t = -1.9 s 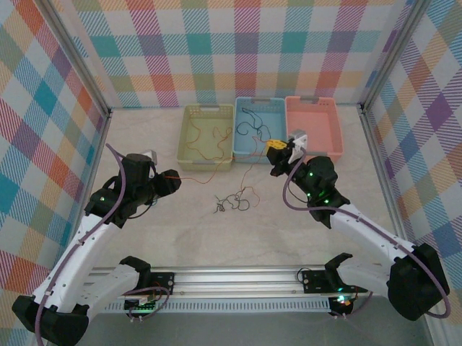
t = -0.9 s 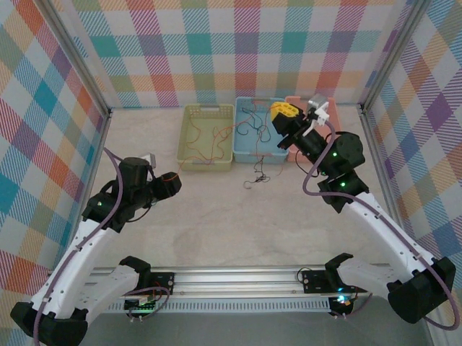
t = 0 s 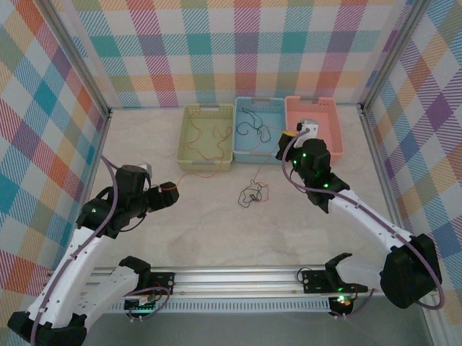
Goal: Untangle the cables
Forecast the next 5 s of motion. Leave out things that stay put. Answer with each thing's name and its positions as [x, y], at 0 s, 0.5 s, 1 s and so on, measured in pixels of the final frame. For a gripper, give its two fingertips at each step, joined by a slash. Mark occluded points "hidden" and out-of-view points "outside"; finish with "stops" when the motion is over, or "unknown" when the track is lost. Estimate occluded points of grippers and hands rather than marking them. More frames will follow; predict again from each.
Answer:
orange cable: [241, 163] [273, 180] [273, 180] [273, 180] [273, 180] [273, 180] [273, 180] [268, 178] [264, 178] [273, 176] [286, 174]
black cable: [250, 194] [251, 195] [251, 195] [251, 195] [251, 195] [251, 195] [251, 195] [230, 196] [195, 194] [181, 200] [173, 208]
robot's left gripper: [151, 198]/[173, 191] [133, 199]/[157, 192] [189, 195]/[203, 191] [233, 203]/[249, 205] [233, 205]/[245, 205] [237, 203]/[247, 203] [241, 204]/[242, 204] [211, 201]/[212, 201] [156, 194]/[156, 194] [143, 195]/[143, 195] [156, 198]/[156, 198]
robot's right gripper: [284, 133]/[285, 133] [310, 150]/[311, 151] [315, 157]/[315, 157] [314, 160]/[315, 160] [312, 158]/[313, 159] [312, 159]/[312, 159] [311, 159]/[312, 159] [313, 160]/[314, 160] [325, 163]/[326, 163] [331, 165]/[331, 165] [310, 152]/[310, 152]

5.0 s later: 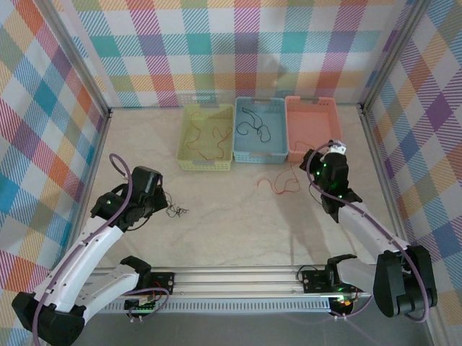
orange cable: [286, 174] [273, 138] [252, 121] [227, 108] [218, 119] [219, 134] [212, 132] stops
black cable: [173, 208] [177, 206] [176, 204] [176, 204] [176, 204] [178, 204] [186, 203] [198, 203] [207, 205] [211, 205] [219, 198]
robot's left gripper: [156, 198]/[156, 198] [165, 201]/[165, 201] [170, 202]/[170, 202] [172, 200]/[172, 200] [172, 202]/[172, 201] [173, 202]/[173, 202] [185, 198]/[185, 198] [200, 190]/[201, 190] [207, 193]/[207, 193] [210, 197]/[210, 197] [211, 197]/[211, 197]
robot's right gripper: [309, 151]/[310, 151] [286, 102]/[287, 102] [266, 65]/[267, 66] [230, 56]/[230, 56] [221, 82]/[221, 82] [214, 97]/[221, 101] [227, 125]/[237, 123] [223, 187]/[230, 176] [212, 197]/[217, 184] [208, 189]/[213, 181] [210, 177]/[213, 173]

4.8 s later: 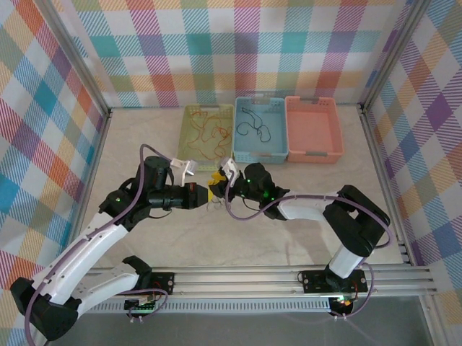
black cable: [214, 201] [227, 194] [239, 187] [241, 188] [242, 189] [244, 190] [245, 191] [241, 190] [231, 189] [221, 187] [207, 189]
robot's left gripper: [212, 195]/[212, 195] [204, 199]/[204, 199] [175, 204]/[175, 204] [190, 205]/[194, 206] [221, 187]/[233, 190] [231, 179]/[244, 186] [240, 178]/[251, 185] [244, 177]/[244, 177] [228, 177]/[229, 177] [218, 182]/[218, 182] [202, 190]/[202, 190]
robot's right gripper: [208, 182]/[212, 176] [219, 168]/[220, 167] [241, 158]/[242, 157] [238, 162]/[239, 162] [233, 161]/[234, 160] [233, 160]/[233, 160] [233, 160]/[234, 160] [234, 160]/[234, 160] [235, 161]/[237, 160] [238, 163]/[239, 162] [238, 164]/[239, 163]

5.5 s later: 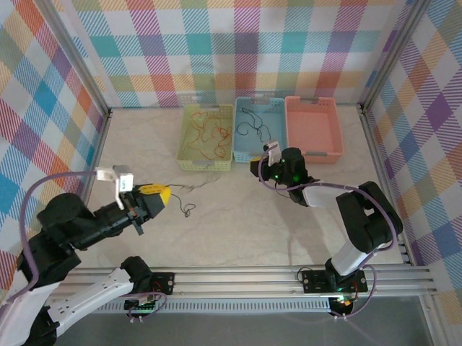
black cable: [188, 197] [194, 195] [201, 194] [208, 192] [207, 195] [205, 198] [219, 177] [242, 141] [254, 120] [250, 124] [249, 128]
robot's left gripper: [173, 188]/[173, 188] [174, 188]/[174, 188] [190, 181]/[190, 182] [196, 178]/[196, 178] [201, 175]/[201, 175] [197, 172]/[197, 172] [186, 174]/[193, 176] [165, 176]/[186, 181] [162, 189]/[184, 190] [146, 199]/[170, 194] [144, 204]/[160, 190]
robot's right gripper: [249, 162]/[252, 161] [247, 165]/[252, 162] [238, 173]/[242, 162] [219, 211]/[218, 195] [207, 211]/[206, 194] [204, 202]/[204, 201] [218, 189]/[218, 188] [242, 125]/[243, 125] [259, 82]/[259, 82] [251, 114]/[264, 113] [248, 150]/[260, 146]

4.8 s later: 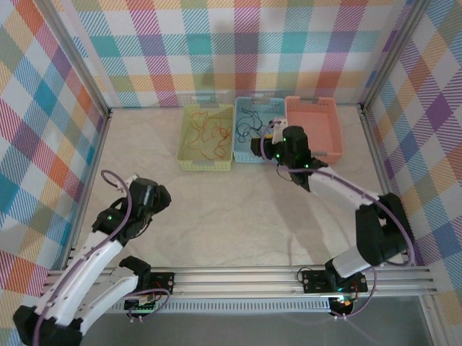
green cable: hidden [147, 195] [147, 195] [148, 194] [171, 179] [192, 176] [203, 185] [205, 194] [208, 203] [209, 207] [200, 197]
robot's left gripper: [141, 205]/[161, 193] [148, 193]/[163, 180] [147, 190]/[160, 180] [152, 191]/[157, 188] [174, 175]/[174, 175] [196, 180]/[196, 180] [204, 191]/[204, 191] [204, 194]/[205, 194] [175, 181]/[194, 179] [187, 199]/[203, 196] [189, 190]/[189, 190]
robot's right gripper: [253, 140]/[265, 137] [242, 161]/[253, 156] [243, 165]/[254, 160] [243, 165]/[254, 159] [242, 167]/[252, 159] [224, 191]/[229, 174] [215, 196]/[219, 180] [216, 188]/[217, 187] [224, 197]/[224, 196] stops

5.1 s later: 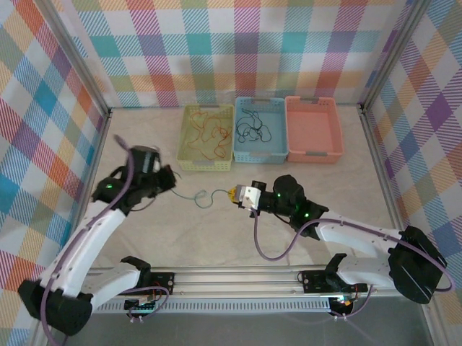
green cable: [198, 195] [189, 186] [195, 180] [206, 179] [202, 176] [200, 173] [206, 166] [239, 138] [286, 108] [296, 116] [307, 124]
robot's left gripper: [171, 178]/[172, 177] [121, 161]/[122, 161] [159, 160]/[159, 160] [167, 161]/[167, 161] [166, 162]/[167, 161] [171, 176]/[171, 176] [190, 189]/[190, 189] [163, 187]/[182, 176] [158, 195]/[178, 185] [159, 195]/[179, 186] [141, 181]/[166, 171]
robot's right gripper: [230, 193]/[230, 192] [279, 158]/[279, 158] [259, 167]/[266, 159] [223, 186]/[228, 168] [215, 189]/[216, 185] [217, 169]/[217, 168] [210, 148]/[210, 147] [264, 111]/[265, 111] [315, 102]/[316, 103] [317, 114]/[323, 121] [319, 119]/[331, 131]

